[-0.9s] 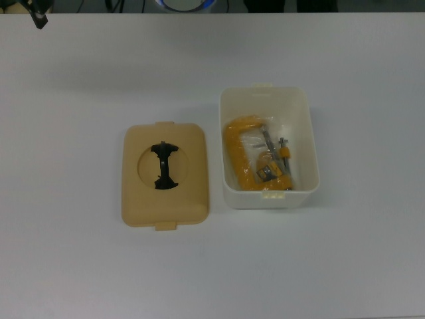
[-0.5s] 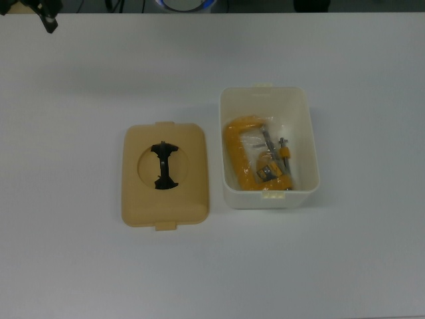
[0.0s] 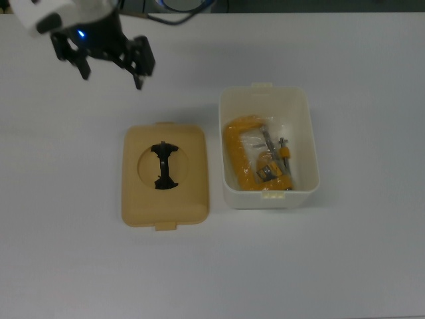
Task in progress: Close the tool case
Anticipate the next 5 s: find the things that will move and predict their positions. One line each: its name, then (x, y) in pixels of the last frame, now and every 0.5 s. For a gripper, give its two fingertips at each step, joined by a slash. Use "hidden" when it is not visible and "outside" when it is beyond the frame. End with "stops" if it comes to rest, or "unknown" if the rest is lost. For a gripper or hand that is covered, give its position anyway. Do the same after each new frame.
tan case lid with black handle: (165, 174) (165, 174) (165, 174) (165, 174) (165, 174) (167, 173) (154, 174) (137, 155) (133, 129) (172, 128) (222, 124)
gripper: (92, 80)/(140, 89) (113, 111)/(158, 119) (136, 129)/(179, 137) (145, 147)/(186, 156) (155, 153)/(185, 160) (162, 158)/(175, 161) (158, 159)/(163, 160) (132, 140)/(137, 141) (128, 109)/(134, 110) (169, 105)/(174, 106) (229, 100)/(234, 100)

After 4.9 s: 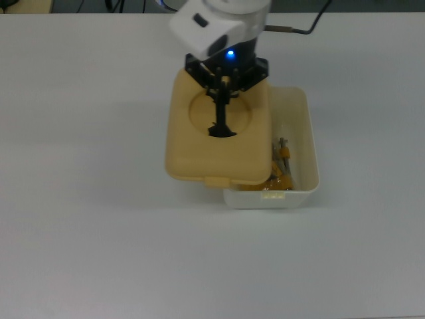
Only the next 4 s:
tan case lid with black handle: (219, 124) (239, 126) (255, 128) (261, 130) stops
gripper: (221, 100)/(226, 101) (246, 102)/(251, 103) (262, 106)/(267, 106) (262, 112)/(269, 113) (249, 109)/(281, 113) (229, 73)/(277, 81) (172, 26)/(224, 34) (143, 21)/(195, 28) (117, 10)/(170, 15)

